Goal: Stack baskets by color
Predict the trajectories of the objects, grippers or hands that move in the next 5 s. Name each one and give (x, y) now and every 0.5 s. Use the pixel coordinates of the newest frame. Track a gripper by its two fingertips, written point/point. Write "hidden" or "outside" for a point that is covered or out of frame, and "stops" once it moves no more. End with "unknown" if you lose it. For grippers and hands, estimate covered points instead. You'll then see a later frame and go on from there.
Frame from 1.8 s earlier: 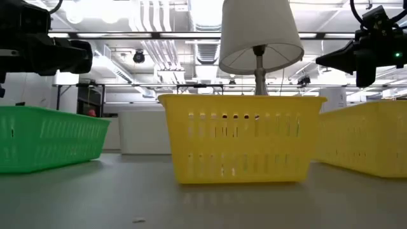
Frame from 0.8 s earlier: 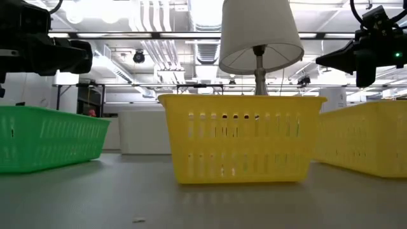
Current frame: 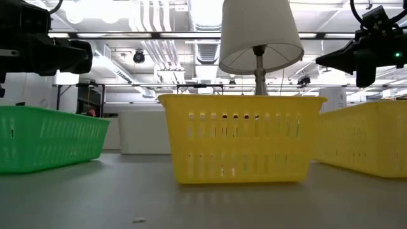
robot's left gripper: (83, 63)/(83, 63) (83, 63)/(83, 63) (90, 62)/(90, 62) (83, 21)/(83, 20) outside outside outside outside stops
robot's right gripper: (316, 66)/(316, 66) (316, 66)/(316, 66) (316, 66)/(316, 66) (316, 48)/(316, 48) (316, 48)/(316, 48) (316, 48)/(316, 48) (316, 41)/(316, 41) (306, 34)/(306, 34) (302, 27)/(302, 27) (283, 32)/(283, 32) outside

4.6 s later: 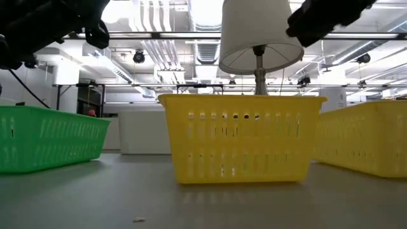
yellow slotted basket: (372, 138) (372, 138) (372, 138) (371, 137) (363, 112) (353, 81) (350, 74) (358, 102) (362, 111) (365, 130) (366, 134)
robot's right gripper: (291, 30)/(291, 31) outside outside outside outside (402, 31)/(402, 31) (366, 65)/(366, 65) (374, 88)/(374, 88) (374, 94)/(373, 94) (374, 92)/(368, 90) (346, 85)/(346, 85)

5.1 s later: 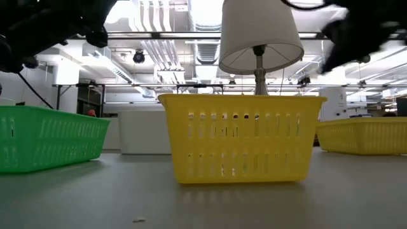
robot's left gripper: outside outside (130, 2)/(130, 2) (145, 7)/(145, 7) (172, 13)/(172, 13) (186, 9)/(186, 9) (188, 16)/(188, 16) (188, 17)/(188, 17) stops
robot's right gripper: (320, 72)/(320, 72) (273, 50)/(273, 50) (277, 60)/(277, 60) (275, 57)/(275, 57) (267, 31)/(267, 31) (276, 28)/(276, 28) (277, 24)/(277, 24) (277, 25)/(277, 25) (277, 27)/(277, 27) (278, 36)/(276, 37) (279, 40)/(277, 40)

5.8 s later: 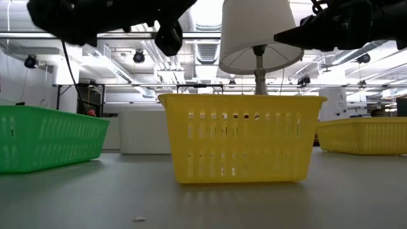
green slotted basket: (43, 139) (43, 139) (43, 139) (43, 139) (43, 139) (63, 104) (88, 61) (113, 28) (139, 34) (155, 39) (158, 37)
robot's left gripper: outside outside outside outside (12, 91)/outside outside (3, 56)/(3, 55) outside outside (160, 3)/(160, 3) (165, 2)/(165, 2)
robot's right gripper: (277, 35)/(276, 36) (277, 34)/(275, 35) (277, 34)/(275, 35) (277, 34)/(275, 35) (277, 35)/(275, 36) (277, 35)/(275, 36) (277, 34)/(275, 35) outside outside outside outside/(179, 2)

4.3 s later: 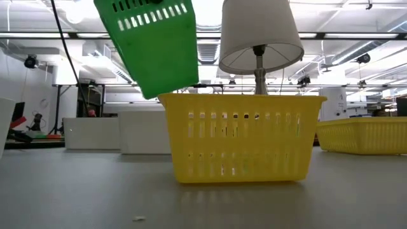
green slotted basket: (154, 38) (156, 39) (160, 33) (164, 37) (168, 41) (206, 58) (253, 79) hidden hidden hidden hidden
robot's left gripper: (160, 3)/(160, 3) (161, 5)/(161, 5) outside outside outside outside outside outside outside outside outside
robot's right gripper: outside outside outside/(181, 4) (183, 3)/(183, 4) (197, 27)/(197, 27) (236, 33)/(236, 33) (278, 64)/(278, 64) (280, 100)/(280, 100) (281, 108)/(280, 107) (280, 99)/(278, 98) (281, 85)/(280, 85)

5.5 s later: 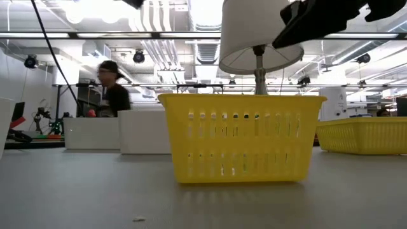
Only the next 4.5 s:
white plastic bin: (165, 132) (165, 132) (165, 132) (162, 104) (133, 86) (114, 89) (107, 102) (104, 113) (102, 124) (102, 125)
robot's left gripper: outside (187, 91)/(186, 89) (177, 126)/(175, 127) (165, 93)/(165, 93) (128, 70)/(128, 70) (115, 84)/(115, 84) (107, 99)/(107, 99) (106, 105)/(106, 105) (107, 109)/(104, 109) (112, 99)/(110, 99)
robot's right gripper: (278, 45)/(276, 45) (281, 23)/(279, 24) (284, 27)/(282, 28) (286, 29)/(284, 30) stops

